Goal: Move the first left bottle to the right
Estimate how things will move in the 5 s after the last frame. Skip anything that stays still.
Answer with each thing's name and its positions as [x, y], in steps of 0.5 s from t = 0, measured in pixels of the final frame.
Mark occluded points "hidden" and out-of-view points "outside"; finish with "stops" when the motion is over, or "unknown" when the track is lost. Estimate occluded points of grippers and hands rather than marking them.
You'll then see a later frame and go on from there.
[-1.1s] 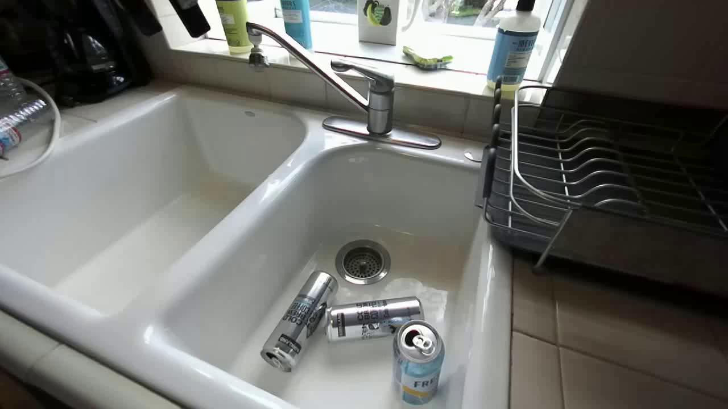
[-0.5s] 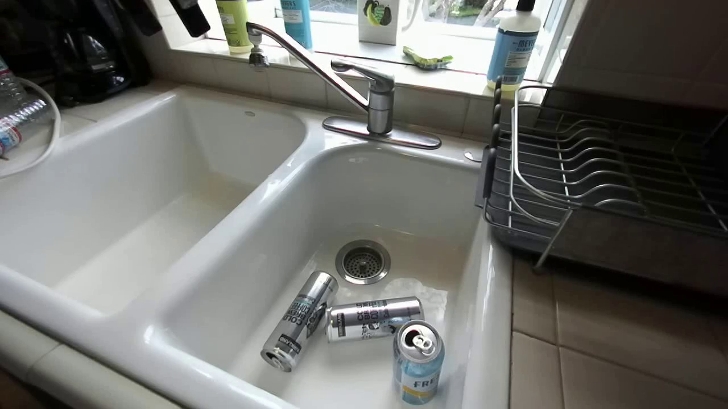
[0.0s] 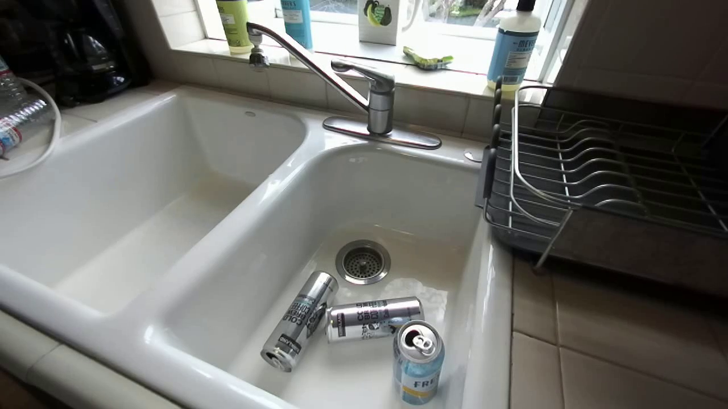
green soap bottle: [234, 23] [234, 23] [234, 23] [234, 23] [234, 23] [234, 23] [234, 23] [234, 23] [231, 8] [222, 1] hidden

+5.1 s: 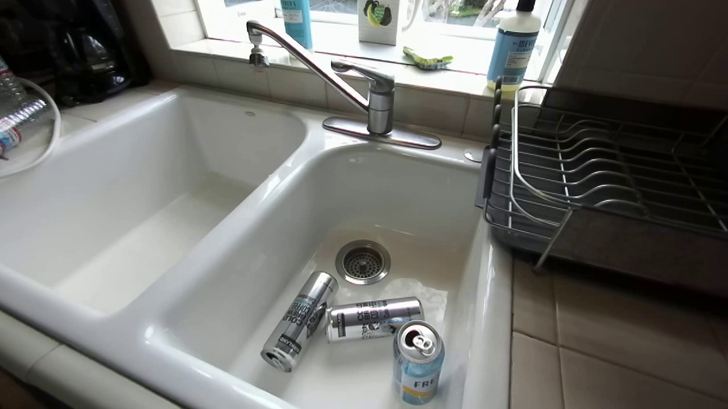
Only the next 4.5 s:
green soap bottle: hidden hidden hidden [327, 13] [326, 18] [325, 24] stops

